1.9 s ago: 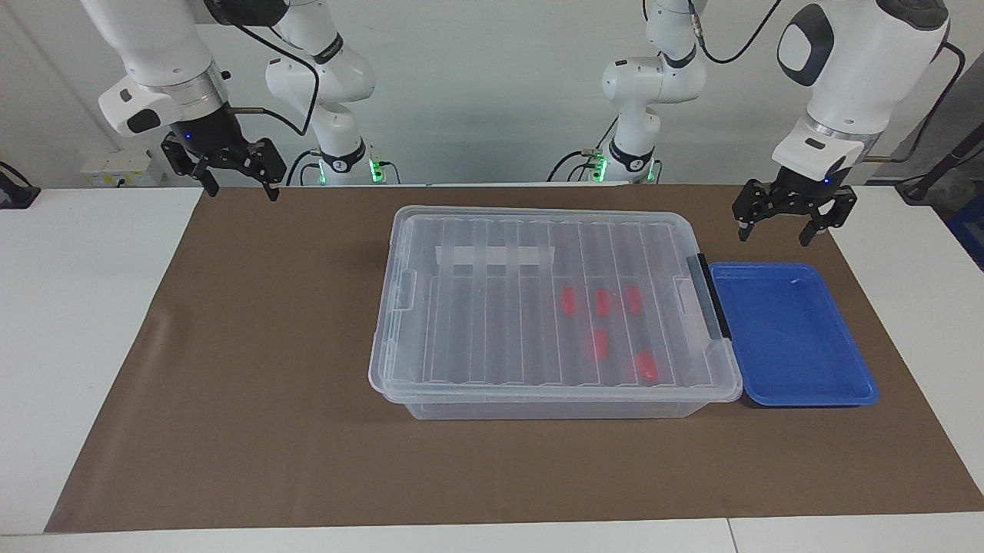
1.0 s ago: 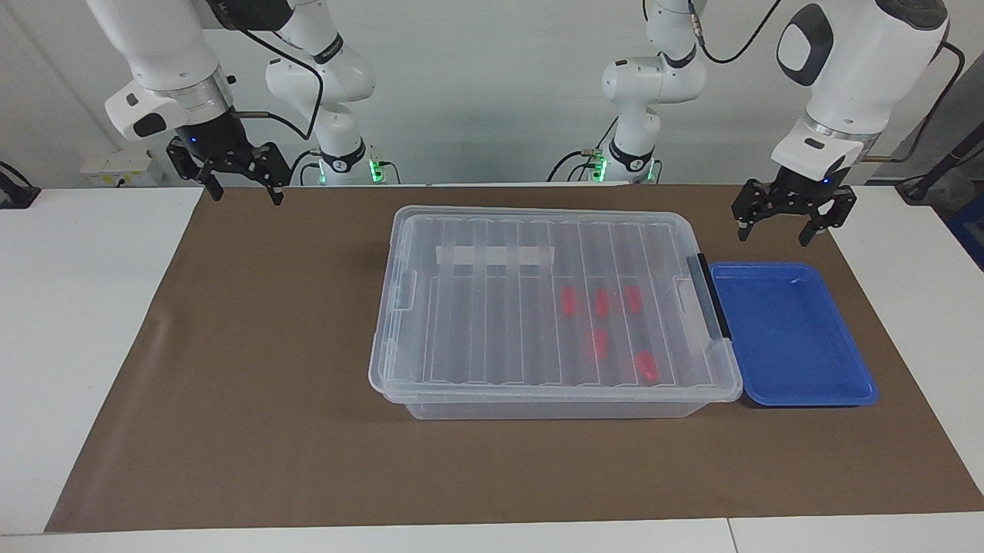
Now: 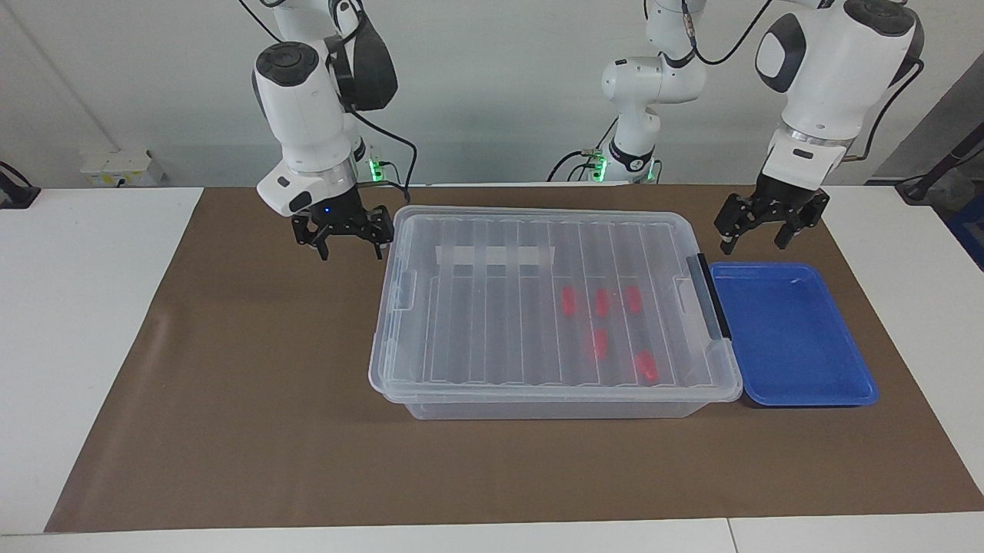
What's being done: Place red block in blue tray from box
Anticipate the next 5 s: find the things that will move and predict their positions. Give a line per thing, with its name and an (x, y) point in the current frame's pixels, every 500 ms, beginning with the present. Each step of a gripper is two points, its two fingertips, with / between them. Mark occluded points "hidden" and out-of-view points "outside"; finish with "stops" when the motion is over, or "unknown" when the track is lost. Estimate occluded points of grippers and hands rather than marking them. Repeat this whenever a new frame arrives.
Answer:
clear plastic lid: (549, 301) (549, 301) (549, 301) (544, 301) (518, 301) (488, 299) (454, 297) (425, 296) (417, 296) stops
robot's left gripper: (731, 250)/(781, 244) (702, 266)/(748, 258) (700, 282)/(743, 272) (699, 283)/(743, 273) (697, 285)/(741, 275) (660, 306)/(701, 295) (666, 314)/(707, 302) (662, 330)/(703, 318) (638, 352)/(674, 336) (635, 371)/(669, 352) (634, 378)/(669, 360)
robot's right gripper: (327, 256)/(378, 255) (350, 276)/(398, 273) (352, 277)/(399, 274) (344, 280)/(391, 276) (317, 286)/(365, 281) (289, 289)/(338, 282) (260, 289)/(309, 279) (230, 286)/(279, 273) (223, 285)/(273, 270) (230, 248)/(282, 243) (235, 221)/(290, 223)

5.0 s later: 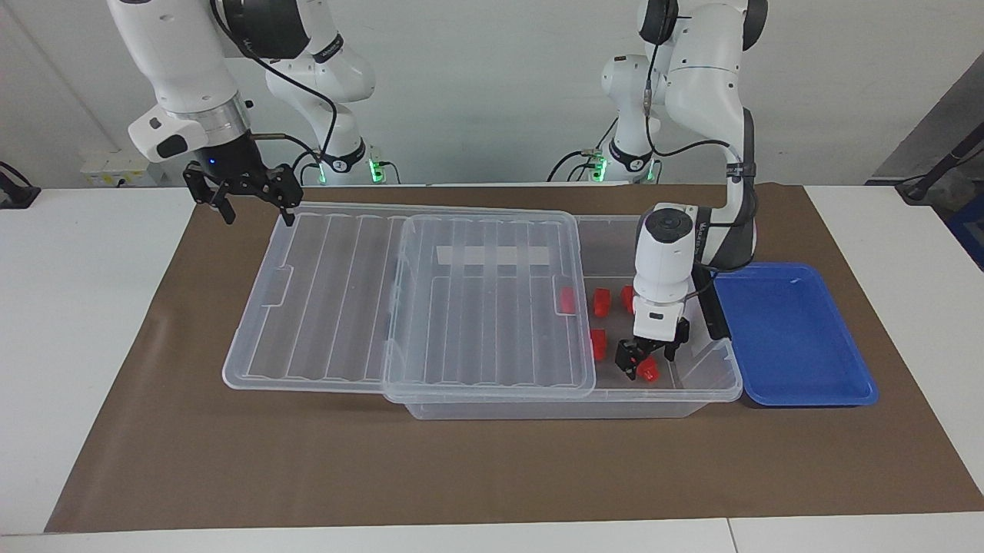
clear plastic lid: (417, 296) (417, 296) (417, 296) (417, 296) (417, 296) (417, 296) (417, 296) (417, 296) (437, 296) (470, 298) (508, 298)
red block: (647, 367) (649, 367) (658, 363) (680, 326) (751, 290) (834, 301) (804, 327) (795, 335) (790, 337) (782, 339) (781, 339)
robot's left gripper: (634, 378)/(669, 360) (640, 377)/(658, 368) (649, 372)/(662, 365) (664, 332)/(678, 324) (741, 291)/(760, 286) (829, 302)/(850, 302) (796, 332)/(814, 332) (785, 337)/(801, 337) (780, 340)/(796, 340) stops
robot's right gripper: (233, 219)/(288, 222) (215, 200)/(271, 204) (216, 202)/(272, 206) (217, 201)/(273, 205) (221, 222)/(253, 224) (216, 258)/(217, 258) (223, 301)/(223, 301) (233, 321)/(233, 321) (255, 322)/(256, 322) (296, 319)/(297, 319) (337, 313)/(337, 313)

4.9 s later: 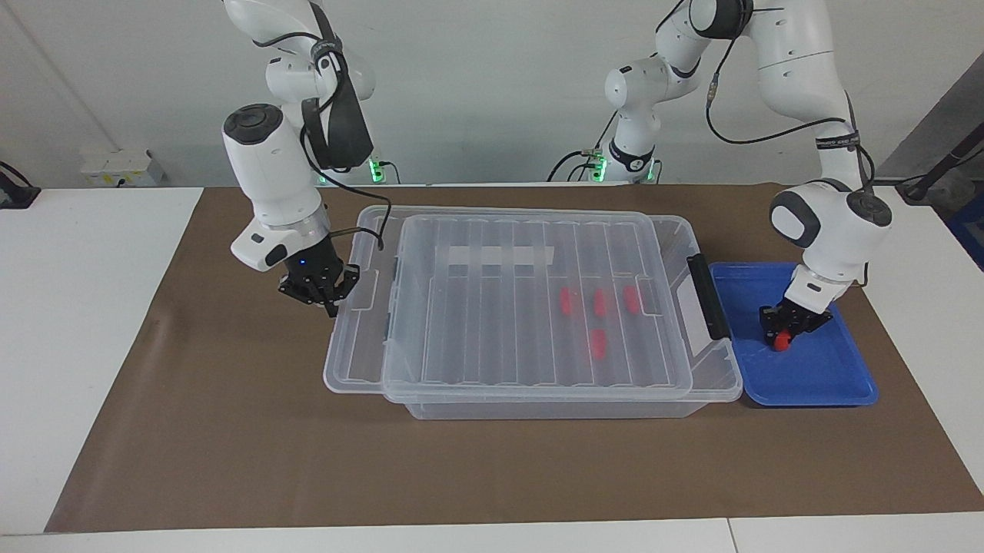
clear plastic lid: (506, 298) (530, 300) (547, 301) stops
robot's left gripper: (773, 342)/(788, 342) (768, 342)/(791, 342) (786, 328)/(817, 329) (809, 269)/(860, 273) (772, 229)/(828, 237) (729, 235)/(783, 241) (725, 236)/(780, 243) (732, 227)/(788, 233) (727, 214)/(781, 220) (725, 227)/(777, 233) (726, 239)/(779, 244)
robot's right gripper: (333, 313)/(333, 313) (360, 307)/(361, 307) (374, 304)/(375, 304) (373, 303)/(374, 303) (307, 281)/(308, 281) (249, 247)/(286, 248) (212, 211)/(270, 214) (209, 204)/(264, 208) (209, 201)/(265, 205) stops

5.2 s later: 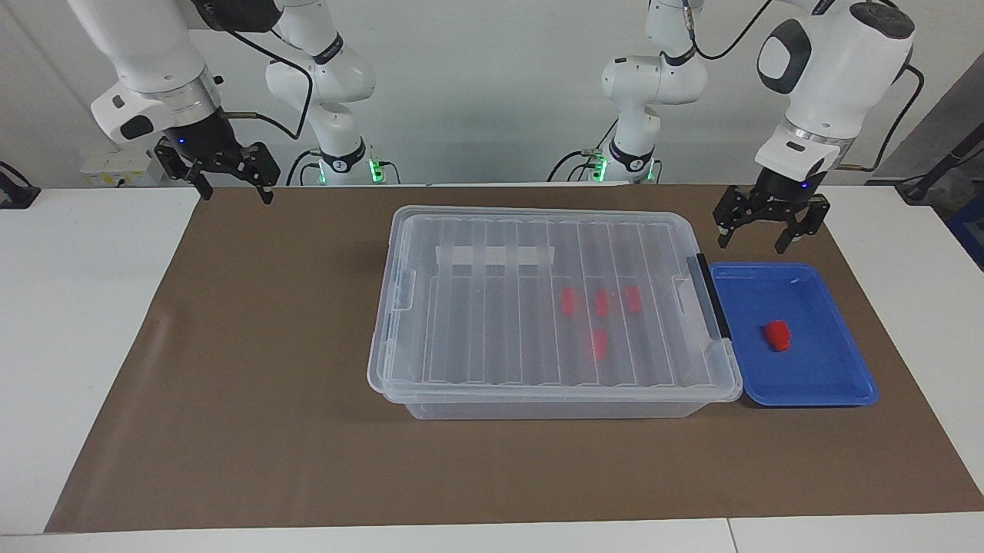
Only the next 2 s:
robot's left gripper: (727, 245)/(780, 250) (729, 252)/(782, 257) (729, 253)/(782, 257) (732, 238)/(785, 242) (758, 210)/(812, 213)

